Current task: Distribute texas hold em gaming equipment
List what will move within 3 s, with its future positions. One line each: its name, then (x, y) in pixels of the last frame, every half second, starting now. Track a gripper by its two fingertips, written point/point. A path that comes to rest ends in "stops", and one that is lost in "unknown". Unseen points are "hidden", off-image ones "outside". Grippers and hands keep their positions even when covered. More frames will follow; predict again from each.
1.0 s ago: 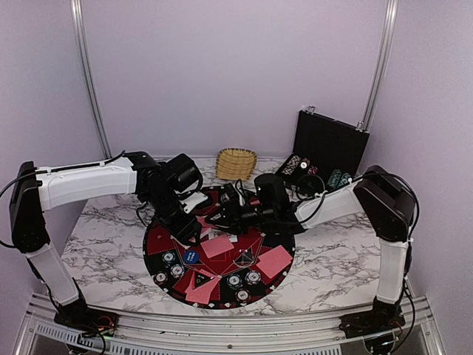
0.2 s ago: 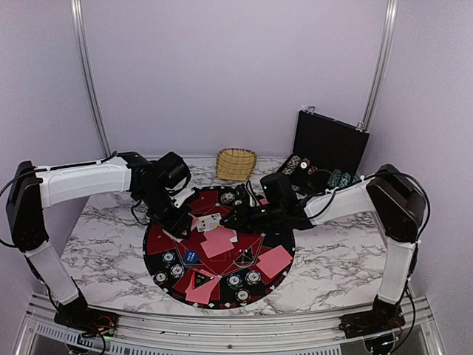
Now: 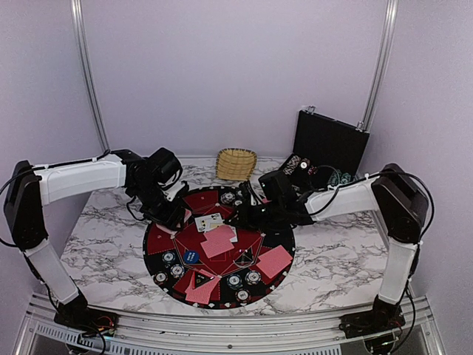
left gripper: (172, 231)/(183, 224) (168, 227)/(178, 220) (167, 225)/(177, 217) (172, 214)/(180, 207) (176, 203)/(183, 197) (179, 192)/(183, 185) (168, 177)/(171, 171)
right gripper: (225, 220)/(229, 225) (236, 214)/(240, 220) (247, 204)/(250, 212) (254, 196)/(257, 206) (261, 188)/(264, 199) (272, 180)/(276, 192) (303, 168)/(306, 182)

